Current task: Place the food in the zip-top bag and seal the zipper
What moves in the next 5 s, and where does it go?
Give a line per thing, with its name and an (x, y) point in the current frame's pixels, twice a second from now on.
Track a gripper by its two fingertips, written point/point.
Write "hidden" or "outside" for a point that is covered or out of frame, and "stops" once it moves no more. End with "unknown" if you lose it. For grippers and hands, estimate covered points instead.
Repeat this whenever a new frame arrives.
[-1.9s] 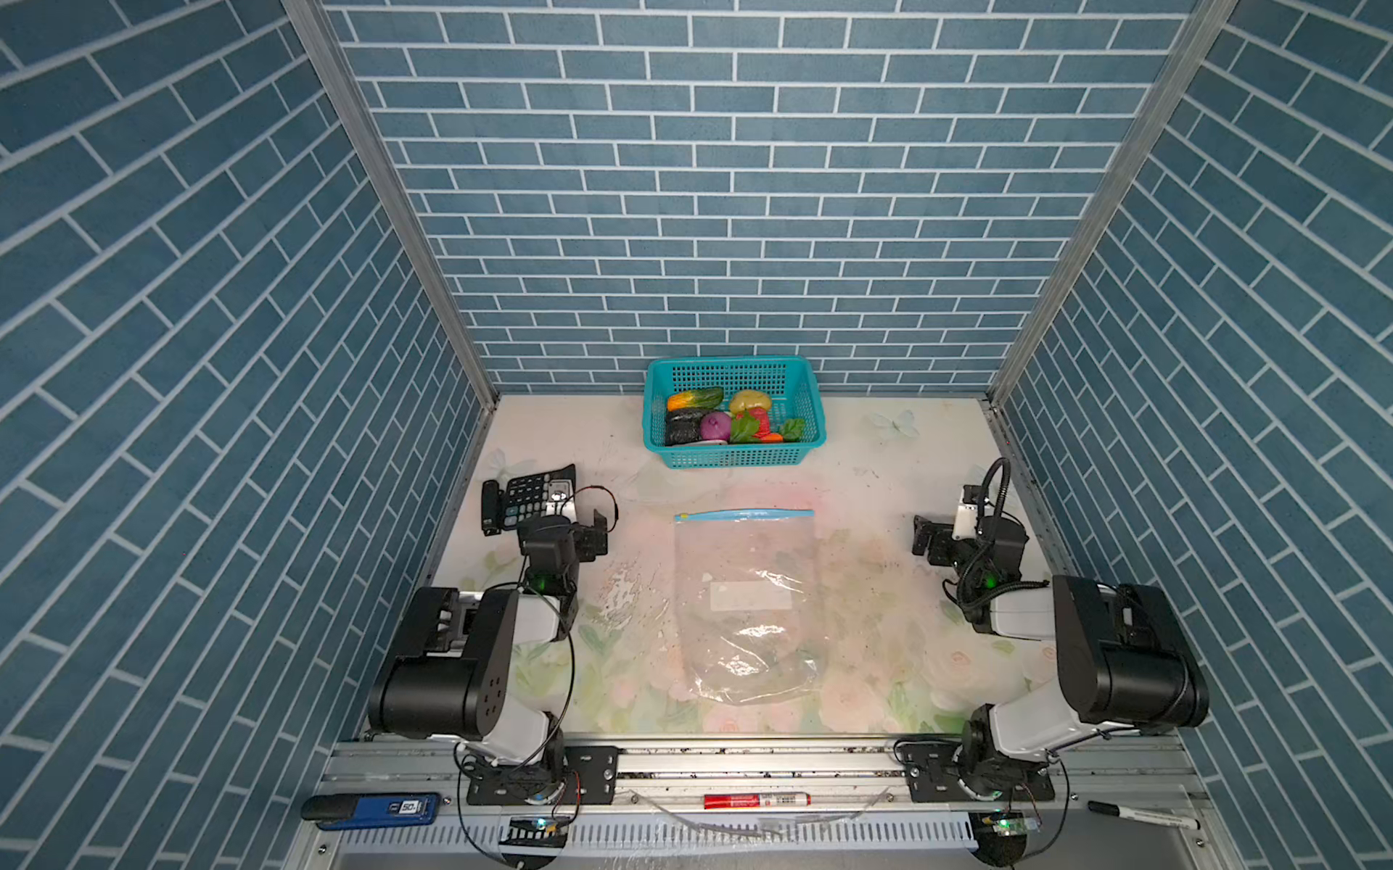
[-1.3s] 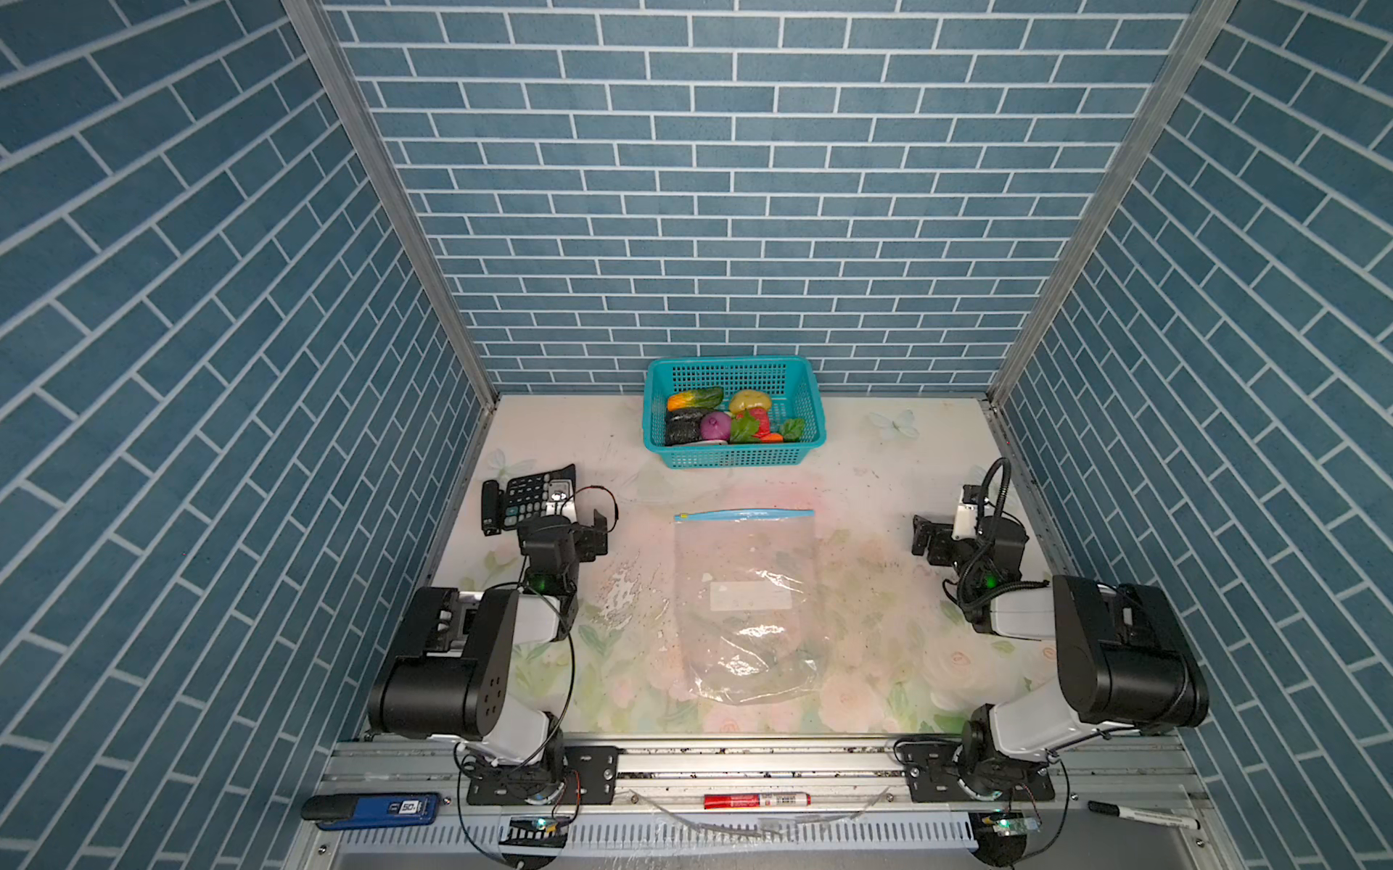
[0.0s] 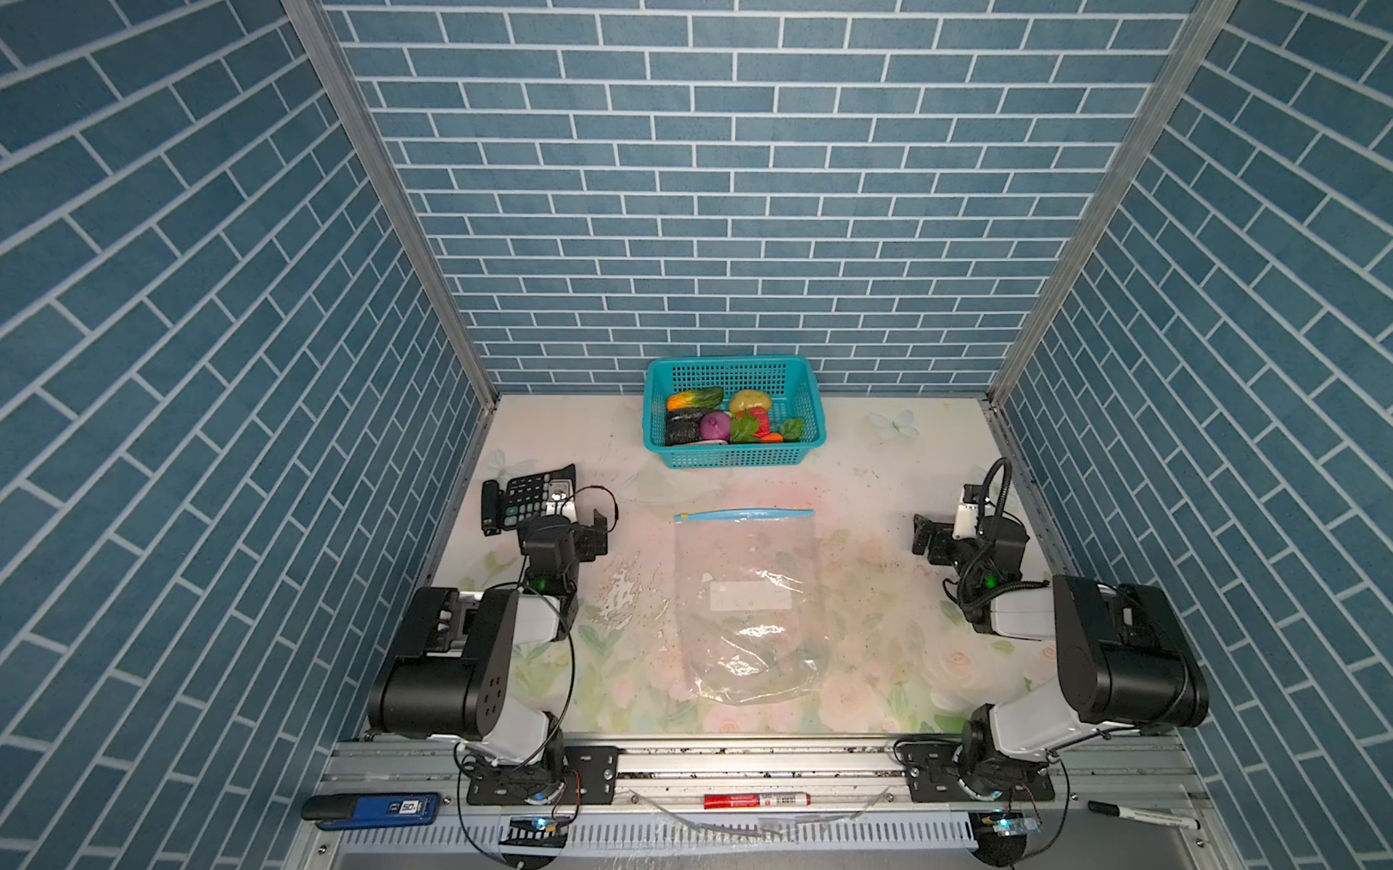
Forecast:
teal plastic basket: (734, 411) (734, 411) (734, 411) (734, 411) (734, 411) (734, 411) (734, 411) (734, 411) (742, 412) (764, 417) (777, 420)
purple toy onion: (716, 426) (716, 426) (716, 426) (716, 426) (716, 426) (716, 426) (716, 426) (717, 426) (725, 428) (745, 434) (757, 437)
yellow toy potato: (751, 405) (751, 405) (751, 405) (751, 405) (751, 405) (751, 405) (751, 405) (752, 405) (759, 406) (780, 410) (792, 413)
left gripper: (601, 511)/(583, 524) (601, 511)/(583, 524) (600, 509)/(583, 522) (603, 489)/(586, 502) (626, 441)/(612, 451) (645, 417)/(636, 432) (666, 398)/(662, 418) (676, 405)/(669, 425) (692, 408)/(686, 428) (715, 417)/(710, 436) (719, 422)/(717, 443)
right gripper: (914, 548)/(916, 518) (916, 548)/(918, 518) (917, 544)/(922, 513) (918, 525)/(925, 493) (897, 474)/(903, 444) (856, 450)/(850, 426) (818, 431)/(803, 413) (817, 431)/(799, 413) (822, 432)/(805, 415) (839, 441)/(824, 425) (855, 456)/(841, 438)

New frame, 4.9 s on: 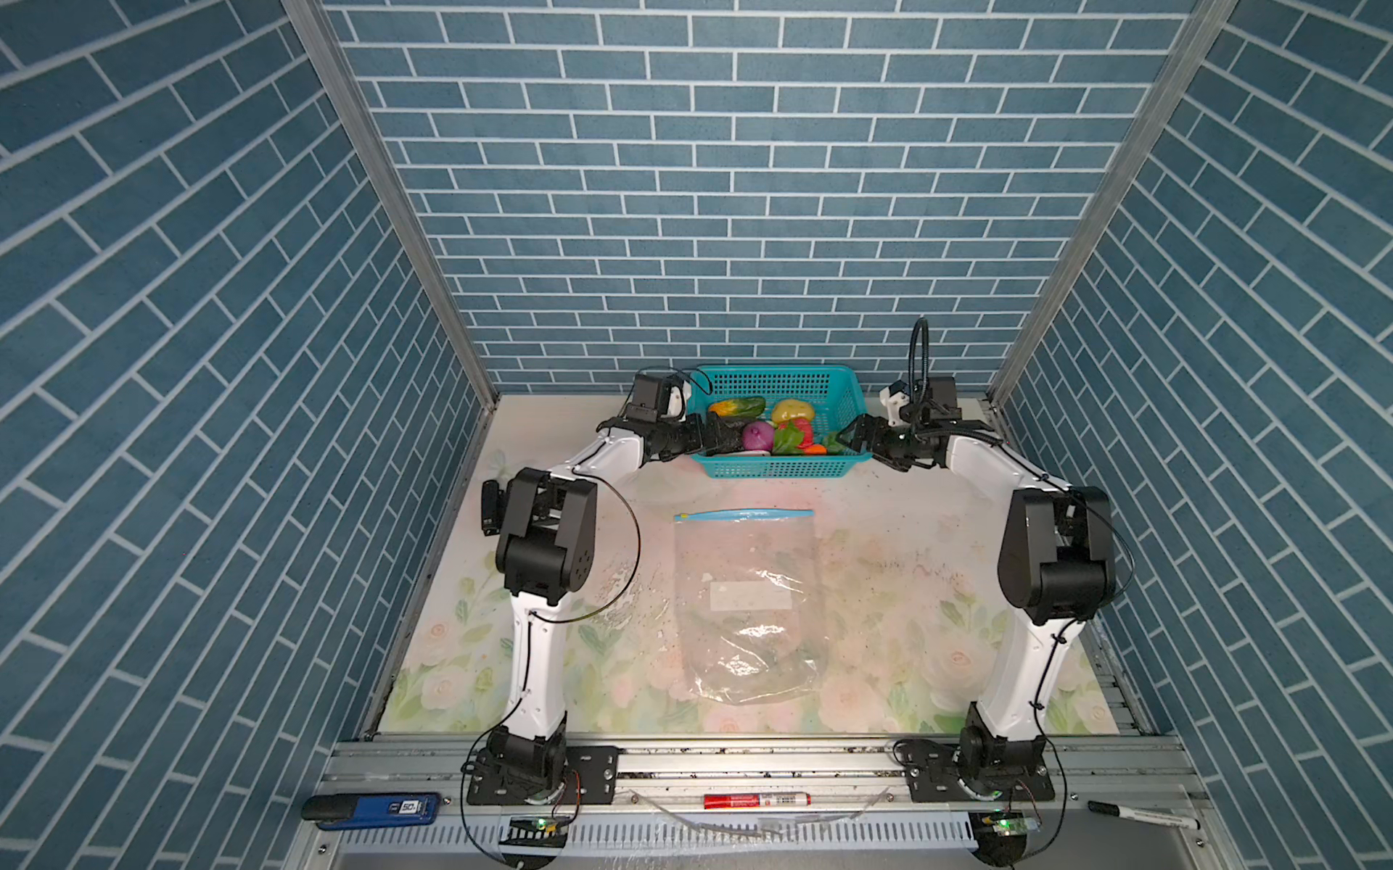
clear zip-top bag with blue zipper: (749, 605) (749, 605) (749, 605) (749, 605) (741, 602) (716, 588) (683, 564) (674, 557) (671, 555) (667, 556) (652, 562)
left gripper: (729, 422)/(725, 442) (679, 420)/(683, 448) (682, 476)/(688, 507) (682, 519)/(688, 552) (678, 535)/(685, 569) (676, 535)/(682, 570) (673, 530)/(680, 566) (673, 536)/(682, 572) (675, 546)/(685, 579) (673, 550)/(682, 585) (676, 539)/(683, 574)
right gripper: (849, 448)/(836, 431) (881, 487)/(862, 470) (852, 566)/(828, 554) (829, 626)/(801, 619) (809, 654)/(778, 650) (775, 661)/(743, 657) (742, 650)/(706, 641) (749, 605)/(716, 591) (765, 550)/(738, 534) (767, 546)/(741, 534) (762, 580)/(733, 569)

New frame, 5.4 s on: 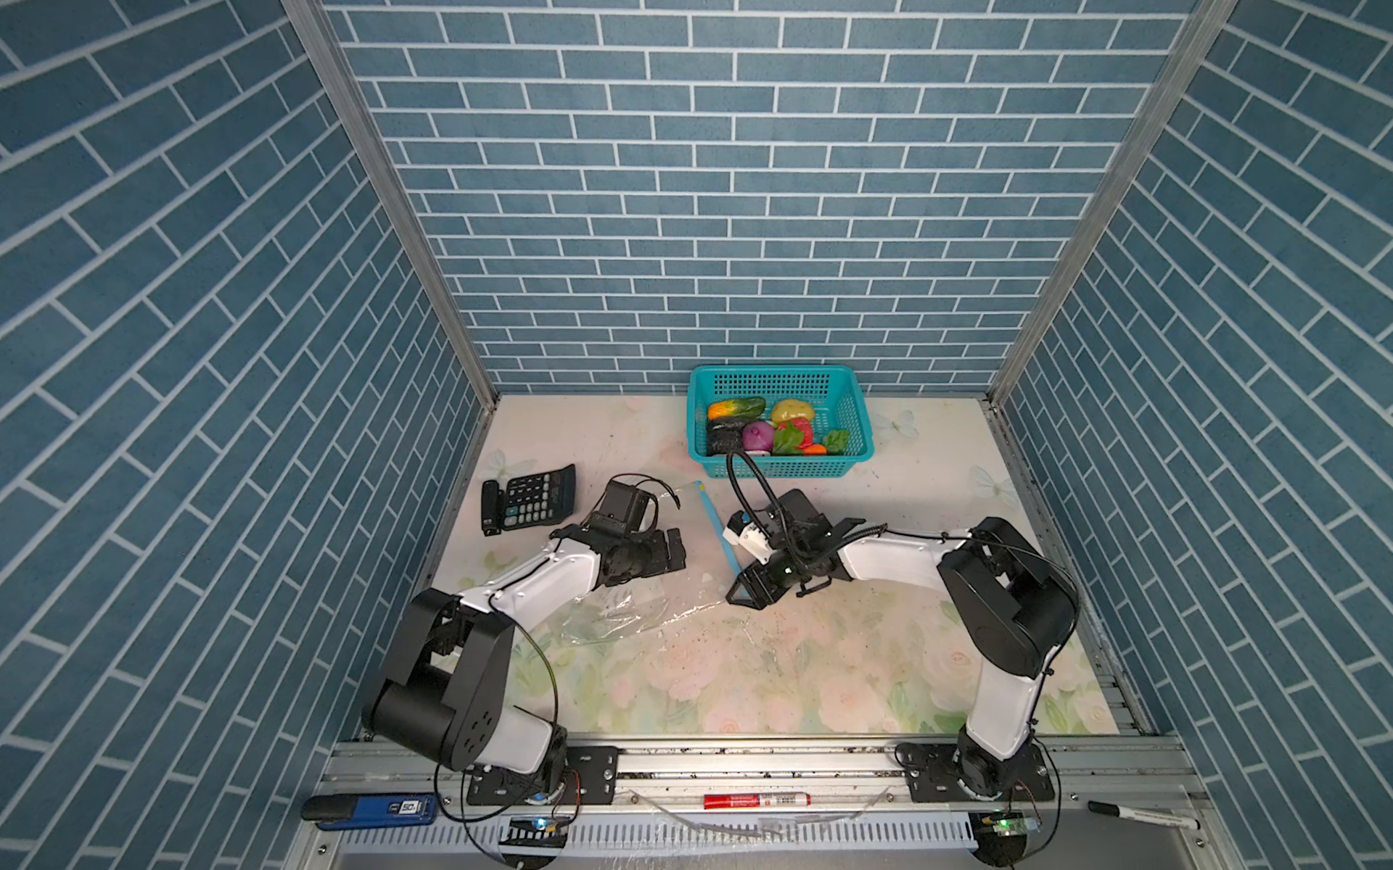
left gripper: (679, 531)/(683, 565) (680, 533)/(685, 567) (681, 536)/(687, 569) (682, 536)/(689, 569) (684, 534)/(692, 566) (687, 531)/(695, 560) (694, 520)/(701, 544) stops
right gripper: (757, 607)/(727, 598) (751, 591)/(725, 581) (744, 575)/(724, 563) (739, 568)/(721, 554) (736, 574)/(716, 558) (732, 579)/(710, 562) (725, 583)/(701, 563) (723, 583)/(699, 563) (719, 583)/(695, 565) (723, 582)/(700, 563) (759, 520)/(738, 502)

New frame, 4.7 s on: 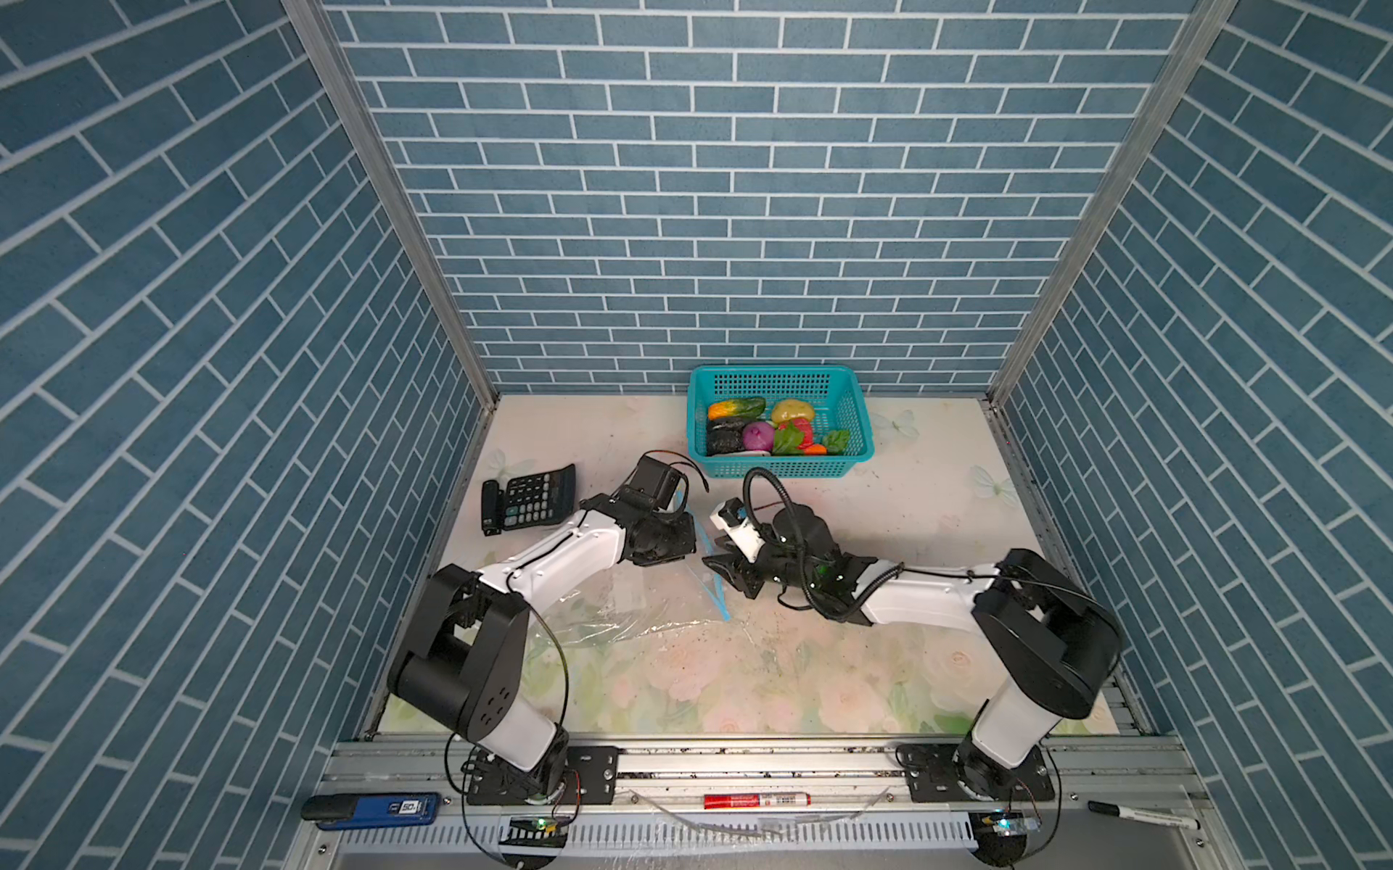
teal plastic basket: (777, 420) (777, 420) (777, 427) (777, 435) (777, 444) stops
purple toy onion: (757, 437) (757, 437) (757, 444) (757, 453) stops
right gripper: (727, 581)/(703, 561) (780, 479)/(761, 463) (791, 465)/(773, 451) (791, 472)/(773, 459) (792, 479)/(773, 468) (784, 478)/(765, 463) (773, 472)/(754, 456) (766, 472)/(746, 456) stops

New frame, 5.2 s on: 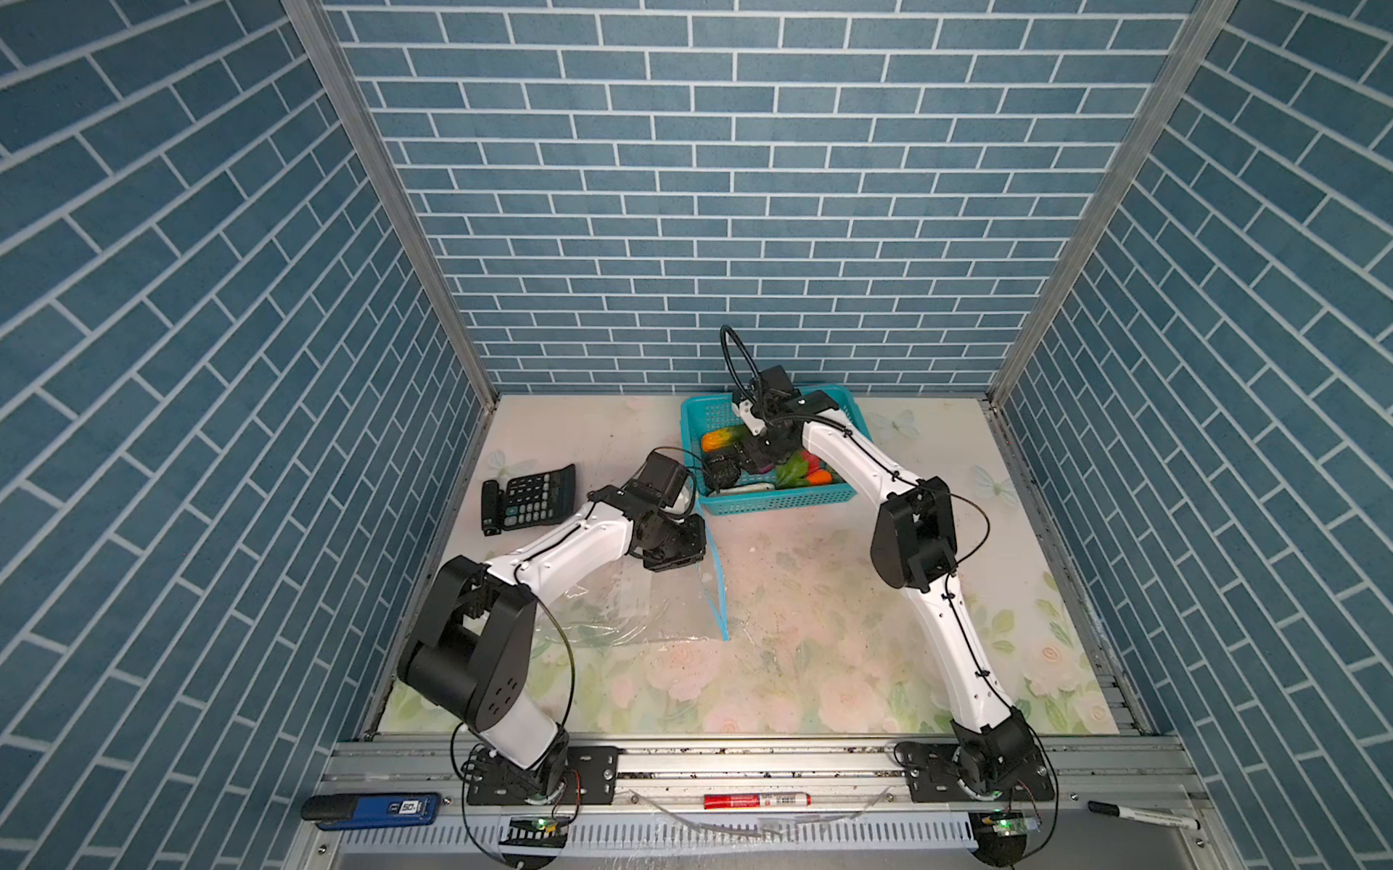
purple toy onion: (757, 461) (755, 462) (755, 487) (734, 523) (722, 536) (718, 542) (719, 550) (721, 557) (725, 560) (714, 569) (670, 590)
right gripper: (762, 472)/(740, 455) (761, 480)/(737, 462) (771, 515)/(741, 496) (759, 560)/(723, 539) (750, 577)/(710, 555) (747, 582)/(705, 562) (747, 588)/(707, 568) stops

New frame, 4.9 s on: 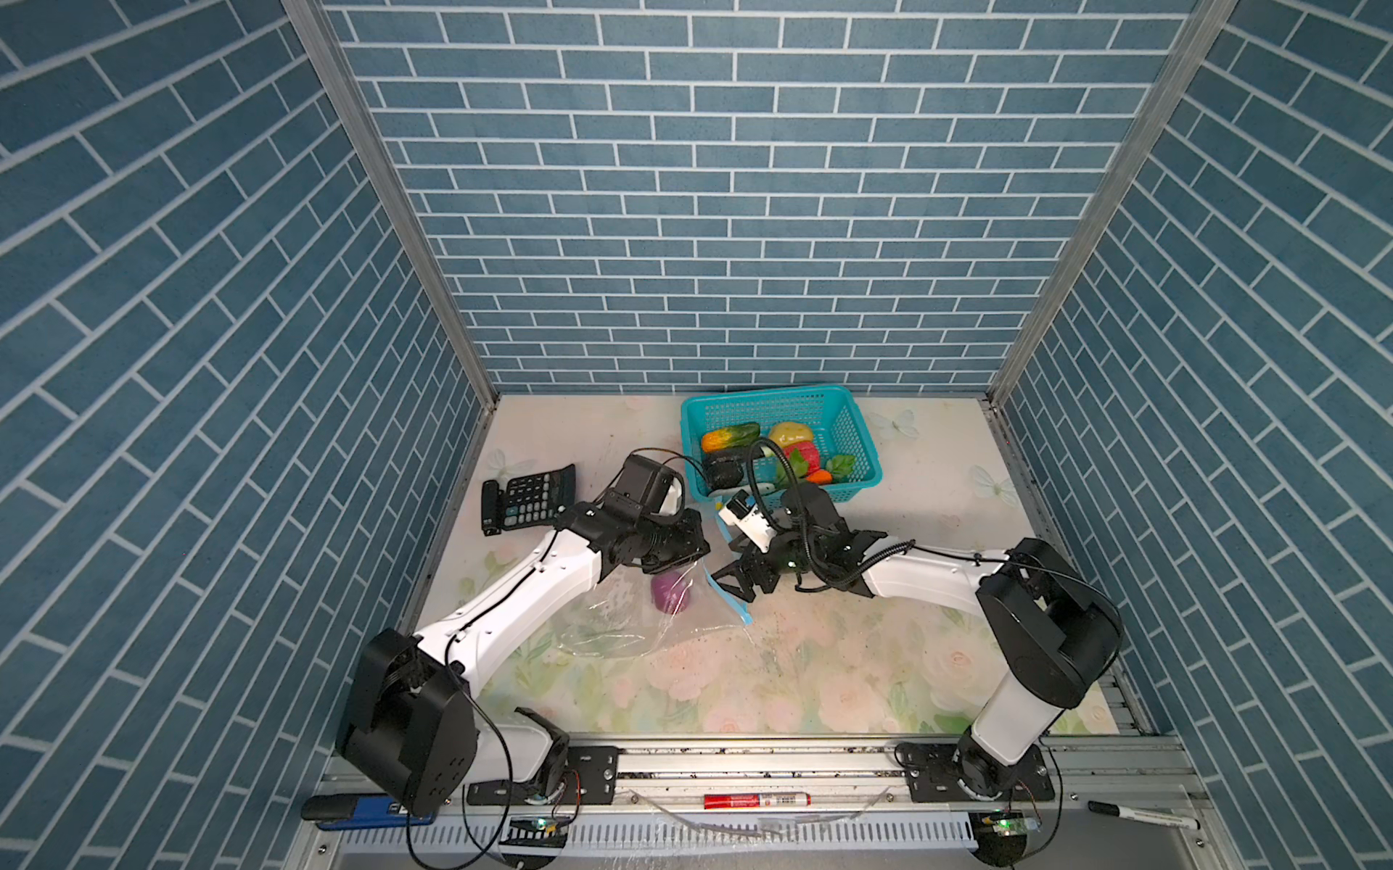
right gripper: (747, 600)/(712, 574) (765, 571)/(731, 543) (783, 503)/(758, 479) (786, 457)/(770, 437) (788, 446)/(775, 424) stops

